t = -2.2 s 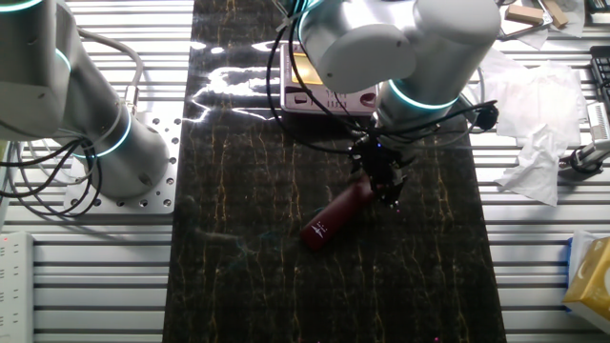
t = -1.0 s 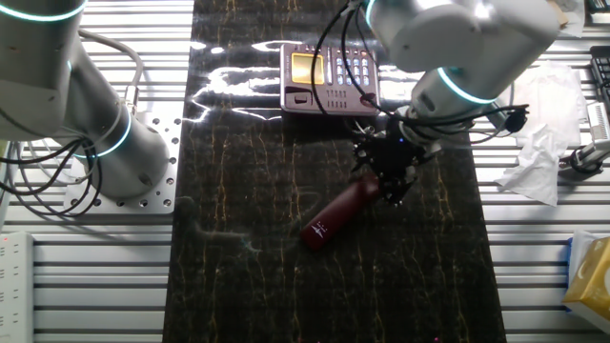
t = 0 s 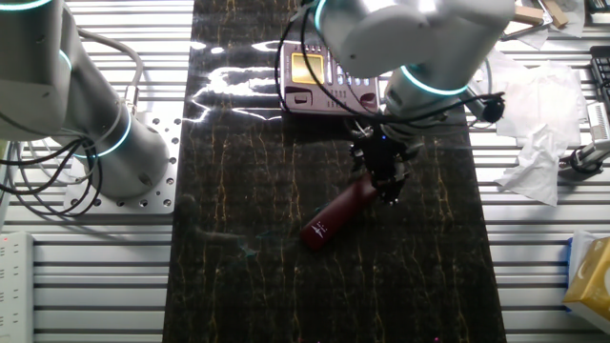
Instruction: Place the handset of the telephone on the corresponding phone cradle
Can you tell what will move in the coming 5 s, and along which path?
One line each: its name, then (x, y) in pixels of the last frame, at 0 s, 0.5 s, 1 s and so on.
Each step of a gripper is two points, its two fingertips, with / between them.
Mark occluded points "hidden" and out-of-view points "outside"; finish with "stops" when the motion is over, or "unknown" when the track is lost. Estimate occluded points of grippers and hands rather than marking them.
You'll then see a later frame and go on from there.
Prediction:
gripper: (357, 175)/(377, 205) (360, 175)/(380, 205) (357, 180)/(378, 211) (352, 188)/(374, 219) (346, 189)/(367, 221) (346, 192)/(366, 224) (347, 191)/(366, 225) (348, 191)/(364, 223) (351, 197)/(361, 217) stops

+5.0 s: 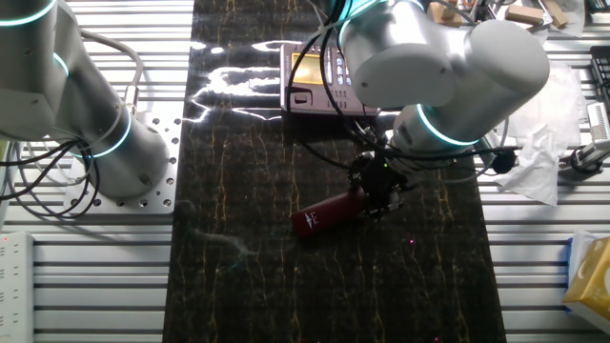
dark red telephone handset: (343, 207) (343, 204) (356, 196) (369, 184) (379, 169) (381, 158) (383, 149) (385, 140) (387, 134) (387, 130) (387, 128)
gripper: (352, 197)/(361, 216) (352, 192)/(361, 211) (363, 186)/(372, 207) (385, 170)/(392, 192) (394, 161)/(398, 183) (397, 149)/(399, 171) (397, 141)/(398, 163) (402, 131)/(401, 153) (404, 129)/(402, 151) stops

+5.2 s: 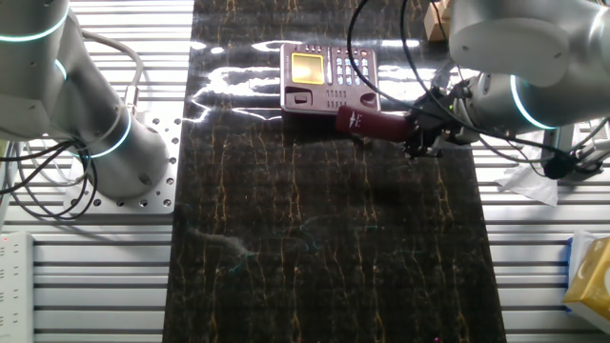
dark red telephone handset: (387, 128) (387, 128) (388, 128) (388, 128) (387, 130) (387, 132) (387, 133) (388, 129) (372, 113) (357, 97) (349, 95)
gripper: (405, 126)/(401, 147) (406, 126)/(402, 147) (406, 125)/(402, 147) (406, 125)/(403, 146) (405, 125)/(404, 146) (404, 126)/(406, 147) (402, 126)/(406, 147) (402, 120)/(405, 142) (391, 94)/(390, 115) (371, 89)/(369, 110) (366, 90)/(364, 111)

